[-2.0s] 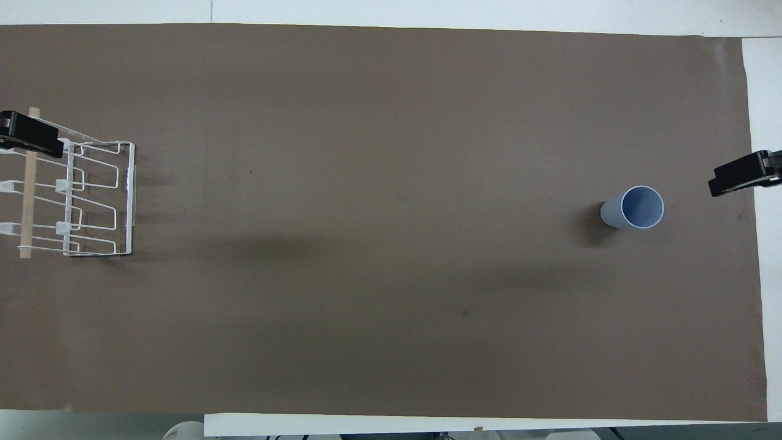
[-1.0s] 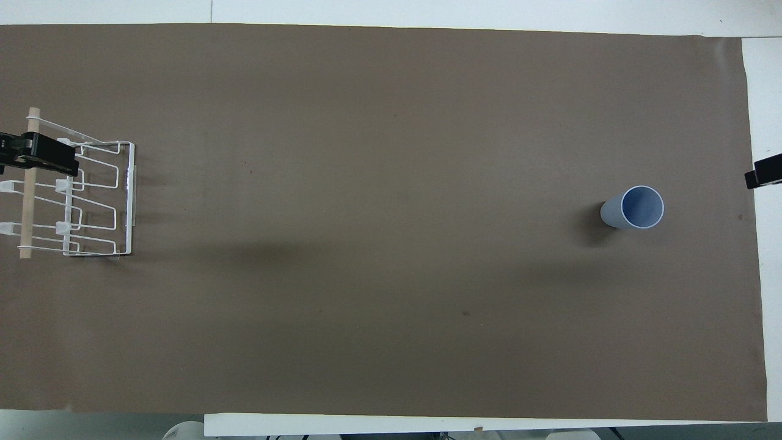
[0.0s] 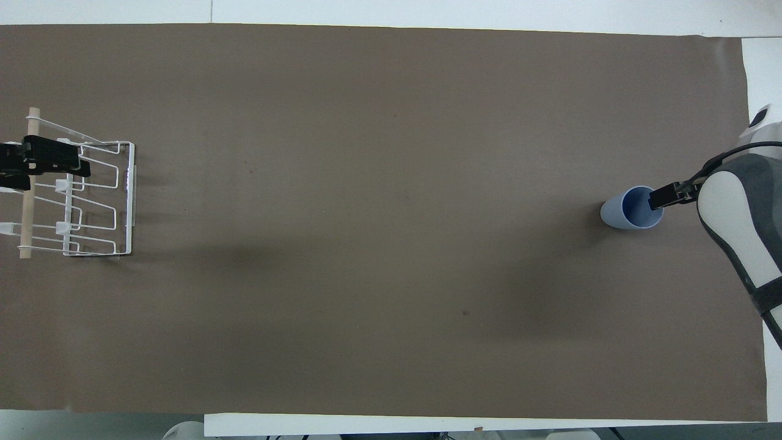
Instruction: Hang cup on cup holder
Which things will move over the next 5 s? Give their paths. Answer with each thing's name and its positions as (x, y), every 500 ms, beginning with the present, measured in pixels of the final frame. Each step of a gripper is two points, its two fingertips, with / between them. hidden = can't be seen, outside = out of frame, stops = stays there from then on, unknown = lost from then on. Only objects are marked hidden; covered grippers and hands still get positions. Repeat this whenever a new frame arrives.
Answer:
blue plastic cup: (633, 209) (634, 211) (636, 216) (630, 216) (582, 211) (443, 229) (359, 233) (339, 232) stops
robot's left gripper: (83, 169)/(27, 182) (96, 156)/(46, 189) (116, 149)/(84, 204) (117, 163)/(99, 225) (140, 151)/(125, 217) (179, 149)/(166, 218) (277, 164)/(275, 234) (301, 193)/(298, 258) (310, 202)/(308, 264) (311, 206)/(309, 253) (312, 207)/(310, 255)
robot's right gripper: (703, 194)/(656, 202) (683, 206)/(641, 213) (662, 215)/(647, 218) (651, 211)/(648, 211) (592, 210)/(589, 211) (455, 233)/(453, 233) (366, 243)/(364, 243) (361, 237)/(359, 237) (359, 233)/(357, 233) (352, 235)/(349, 235) (352, 236)/(350, 236)

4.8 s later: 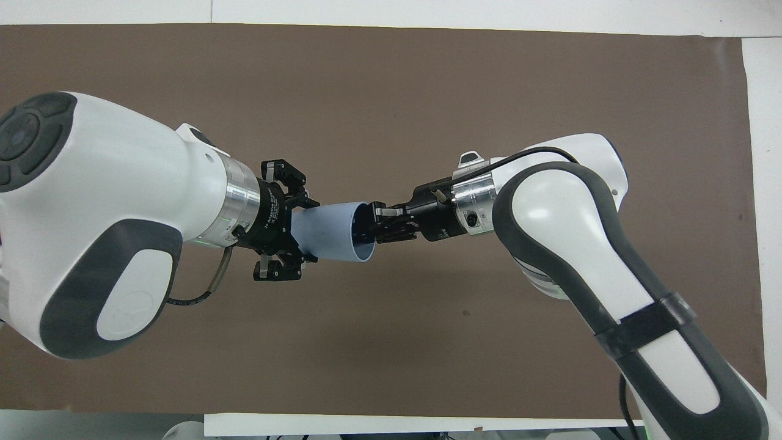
blue plastic cup: (334, 231) (334, 231) (334, 231) (334, 231) (335, 232) (337, 232) (313, 239) hidden hidden (18, 100) (32, 109)
robot's left gripper: (312, 207)/(310, 255) (312, 207)/(310, 255) (312, 207)/(310, 255) (312, 207)/(310, 255) (313, 208)/(311, 256) (315, 205)/(312, 253) (299, 211)/(295, 258) (187, 195)/(170, 240) (43, 112)/(16, 155) (15, 79)/outside (27, 88)/(10, 128)
robot's right gripper: (352, 236)/(350, 236) (352, 237)/(350, 236) (352, 237)/(350, 236) (352, 237)/(350, 236) (362, 237)/(345, 230) (388, 224)/(361, 209) (526, 179)/(499, 164) (679, 187)/(631, 182) (780, 184)/(709, 187) outside/(718, 190) outside/(725, 191)

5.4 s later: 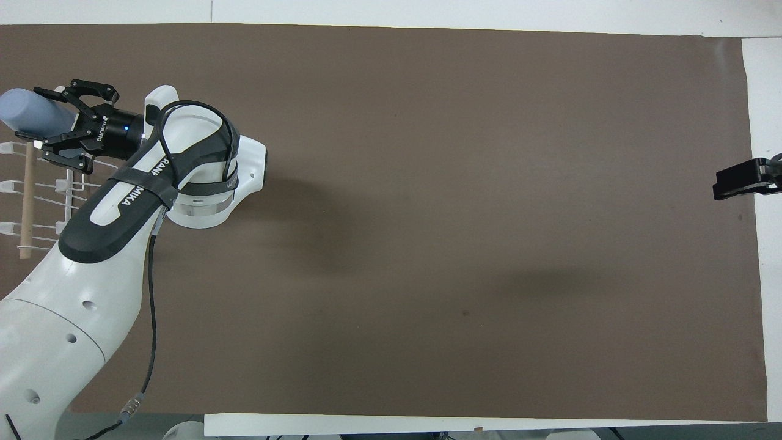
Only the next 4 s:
blue plastic cup: (34, 114) (35, 119) (34, 125) (48, 136) (80, 154) (84, 155) hidden (84, 155) (84, 155)
robot's left gripper: (32, 93)/(16, 132) (34, 97)/(19, 136) (31, 104)/(17, 143) (38, 111)/(25, 150) (41, 102)/(26, 153) (60, 91)/(42, 141) (70, 101)/(47, 149) (97, 126)/(44, 155) (83, 149)/(18, 160)

